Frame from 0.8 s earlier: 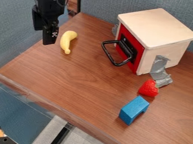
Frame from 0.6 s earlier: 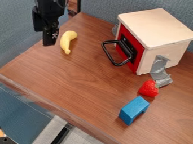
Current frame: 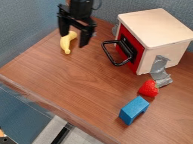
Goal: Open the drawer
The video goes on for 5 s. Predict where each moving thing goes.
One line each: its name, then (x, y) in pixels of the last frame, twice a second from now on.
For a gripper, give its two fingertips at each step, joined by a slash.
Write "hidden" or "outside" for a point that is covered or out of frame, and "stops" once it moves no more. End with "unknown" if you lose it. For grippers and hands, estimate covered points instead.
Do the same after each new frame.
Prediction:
red-fronted wooden drawer with black handle: (144, 45) (144, 45) (144, 45) (144, 45) (144, 45) (144, 45) (142, 46) (134, 48) (125, 49) (119, 50) (113, 51)
black robot gripper: (64, 36)/(82, 47) (79, 40)/(103, 45) (83, 47)/(106, 48) (91, 50)/(112, 48) (96, 51)/(117, 48) (95, 55)/(113, 53) (97, 61)/(107, 59) (92, 62)/(98, 61) (82, 60)/(89, 59) (75, 60)/(81, 59) (70, 60)/(76, 60)

